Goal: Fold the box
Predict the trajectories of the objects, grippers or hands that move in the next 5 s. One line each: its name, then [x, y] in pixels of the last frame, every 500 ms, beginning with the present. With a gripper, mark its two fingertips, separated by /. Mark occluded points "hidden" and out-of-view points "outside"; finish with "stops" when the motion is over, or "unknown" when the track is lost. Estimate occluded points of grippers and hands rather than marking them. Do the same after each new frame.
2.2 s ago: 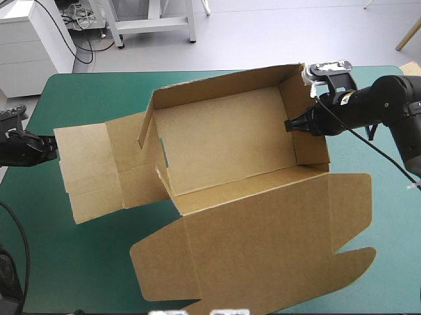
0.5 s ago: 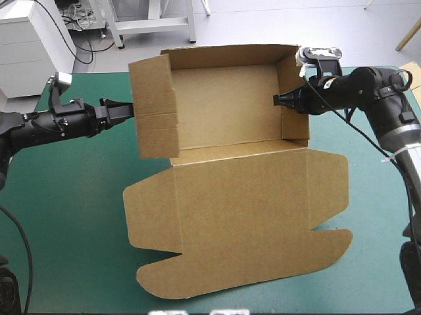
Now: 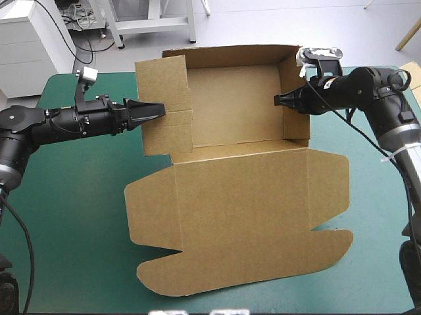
brown cardboard box: [236, 171] [235, 175] [233, 176] [232, 175] [233, 174] [235, 176] [236, 178] [238, 182] [236, 183] stops
left gripper: [164, 107]/[164, 112] [177, 114]/[177, 119] [176, 110]/[177, 128] [173, 105]/[174, 126] [165, 108]/[166, 117] [165, 111]/[166, 118] [166, 113]/[168, 119] [170, 84]/[172, 104] [181, 85]/[183, 98] [167, 105]/[167, 127] [148, 127]/[178, 132]
right gripper: [291, 104]/[297, 104] [284, 106]/[289, 106] [278, 108]/[283, 107] [277, 108]/[283, 107] [281, 108]/[286, 107] [286, 112]/[291, 111] [288, 114]/[293, 113] [285, 115]/[290, 114] [283, 115]/[288, 114] stops

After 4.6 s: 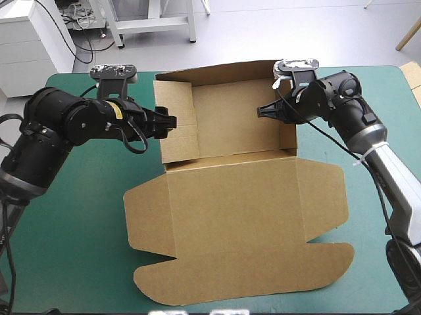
brown cardboard box: [236, 184] [236, 186] [236, 186] [237, 190] [238, 206] [238, 216] [238, 216] [239, 215] [239, 215] [239, 215] [246, 208]
left gripper: [163, 110]/[162, 135] [143, 133]/[183, 131] [148, 131]/[177, 126] [164, 125]/[170, 125] [170, 144]/[176, 144] [173, 156]/[179, 156] [166, 157]/[184, 160] [154, 124]/[187, 129] [126, 124]/[164, 129] [87, 161]/[124, 168] [62, 186]/[99, 195]
right gripper: [284, 117]/[289, 117] [284, 118]/[289, 117] [284, 119]/[289, 118] [286, 123]/[291, 122] [283, 141]/[289, 141] [281, 153]/[287, 153] [269, 156]/[295, 152] [260, 137]/[303, 131] [259, 132]/[303, 126] [259, 147]/[300, 141] [271, 149]/[303, 144]

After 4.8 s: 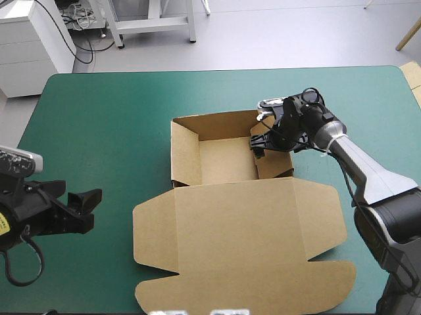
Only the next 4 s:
brown cardboard box: [239, 215] [259, 195] [286, 179] [348, 179] [383, 182] [385, 184] stops
left gripper: [63, 184]/[100, 192] [61, 190]/[98, 198] [59, 194]/[96, 203] [59, 194]/[96, 203] [59, 194]/[96, 203] [59, 194]/[96, 203] [59, 194]/[96, 203] [61, 197]/[93, 207] [70, 233]/[82, 238]
right gripper: [259, 156]/[298, 150] [291, 137]/[312, 134] [318, 121]/[324, 120] outside outside outside [394, 94]/[420, 101] [356, 120]/[397, 129] [362, 188]/[401, 198]

